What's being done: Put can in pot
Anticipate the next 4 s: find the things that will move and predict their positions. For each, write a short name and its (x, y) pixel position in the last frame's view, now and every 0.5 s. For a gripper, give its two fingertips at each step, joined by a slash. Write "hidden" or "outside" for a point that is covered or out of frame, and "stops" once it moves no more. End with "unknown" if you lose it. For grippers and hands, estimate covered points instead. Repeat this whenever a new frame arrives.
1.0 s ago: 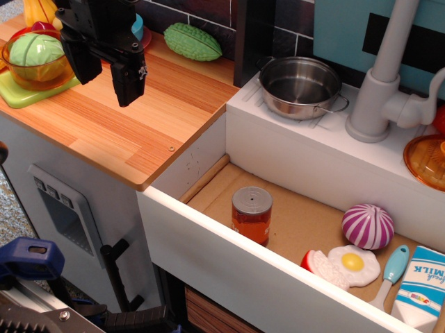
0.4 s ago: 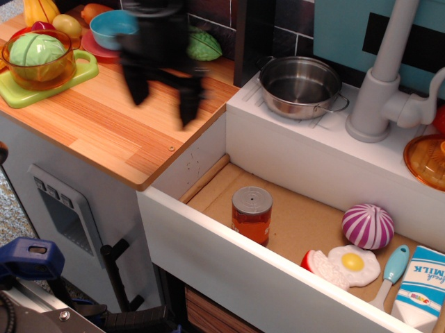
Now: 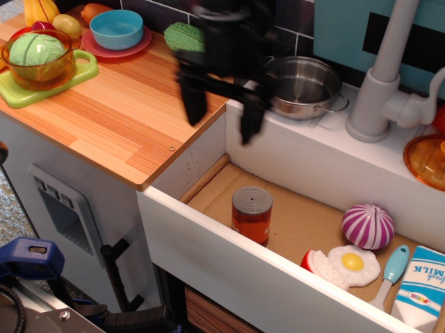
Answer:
orange can with gray lid: (251, 218) (251, 218) (251, 218) (251, 217) (253, 216) (257, 214) (253, 212) (273, 127) (292, 42)
black robot gripper: (194, 125)/(245, 144) (233, 163)/(283, 188) (233, 171)/(282, 194) (230, 190)/(277, 210) (227, 203)/(271, 223) (230, 211)/(273, 228) (227, 209)/(270, 225) (250, 119)/(290, 141) (272, 29)/(311, 57)

